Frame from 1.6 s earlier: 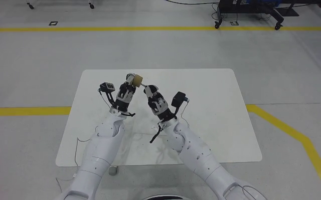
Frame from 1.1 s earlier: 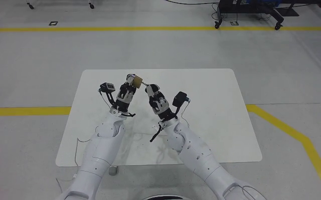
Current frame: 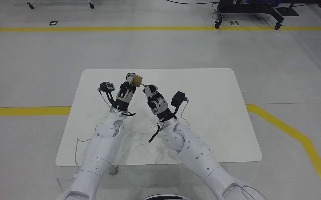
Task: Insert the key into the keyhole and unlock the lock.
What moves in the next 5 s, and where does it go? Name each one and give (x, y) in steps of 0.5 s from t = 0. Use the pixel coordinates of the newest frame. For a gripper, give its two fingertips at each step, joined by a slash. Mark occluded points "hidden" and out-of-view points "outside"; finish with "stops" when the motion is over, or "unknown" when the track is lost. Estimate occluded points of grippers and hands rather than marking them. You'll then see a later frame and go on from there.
brass padlock: (136, 80) (136, 81) (136, 81) (136, 81) (137, 80) (140, 83) (141, 83) (136, 83) (131, 82) (129, 83) (132, 86)
small silver key: (143, 85) (143, 85) (142, 86) (142, 85) (141, 85) (143, 88) (144, 88) (140, 88) (136, 88) (134, 89) (136, 91)
robot's left gripper: (135, 73)/(134, 73) (137, 74)/(136, 74) (136, 75)/(136, 75) (130, 74)/(130, 74) (137, 76)/(137, 76) (143, 79)/(143, 79) (144, 79)/(144, 78) (132, 74)/(132, 74) (127, 74)/(127, 74) (130, 78)/(130, 78) (132, 80)/(132, 80)
robot's right gripper: (146, 86)/(146, 86) (145, 86)/(145, 86) (144, 87)/(147, 85) (141, 92)/(154, 83) (147, 90)/(147, 89) (146, 89)/(146, 89) (145, 86)/(145, 86) (147, 85)/(153, 80) (133, 99)/(142, 91) (130, 101)/(139, 92) (131, 99)/(139, 92)

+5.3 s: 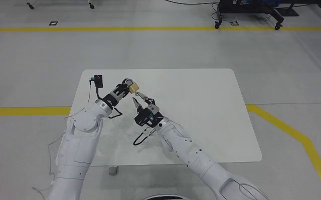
brass padlock: (132, 86) (133, 87) (133, 85) (133, 84) (134, 83) (133, 84) (131, 84) (135, 83) (139, 86) (142, 88) (144, 90)
small silver key: (136, 92) (137, 93) (138, 91) (139, 89) (141, 87) (137, 90) (135, 90) (139, 88) (143, 92) (146, 94) (148, 96)
robot's left gripper: (133, 81)/(133, 80) (135, 81)/(135, 81) (134, 80)/(134, 80) (134, 79)/(134, 79) (135, 79)/(135, 79) (133, 78)/(133, 78) (131, 78)/(131, 78) (135, 78)/(135, 77) (140, 82)/(140, 82) (143, 84)/(143, 84) (144, 84)/(144, 84)
robot's right gripper: (132, 98)/(138, 93) (134, 96)/(136, 94) (136, 93)/(138, 92) (141, 89)/(141, 89) (142, 90)/(142, 90) (139, 93)/(146, 87) (137, 98)/(152, 85) (133, 114)/(149, 87) (141, 110)/(149, 91) (143, 101)/(147, 92) (146, 94)/(146, 93)

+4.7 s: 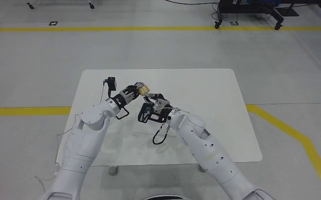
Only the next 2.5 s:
brass padlock: (143, 88) (145, 91) (147, 93) (149, 96) (158, 106) (169, 119)
small silver key: (146, 94) (149, 96) (152, 98) (155, 100) (157, 110) (177, 120)
robot's left gripper: (144, 84)/(144, 84) (143, 83)/(143, 83) (141, 81)/(141, 81) (148, 88)/(148, 88) (156, 101)/(161, 99) (132, 87)/(137, 79)
robot's right gripper: (143, 98)/(146, 93) (146, 92)/(147, 92) (149, 90)/(149, 90) (159, 96)/(178, 77) (175, 95)/(200, 76) (177, 92)/(202, 74)

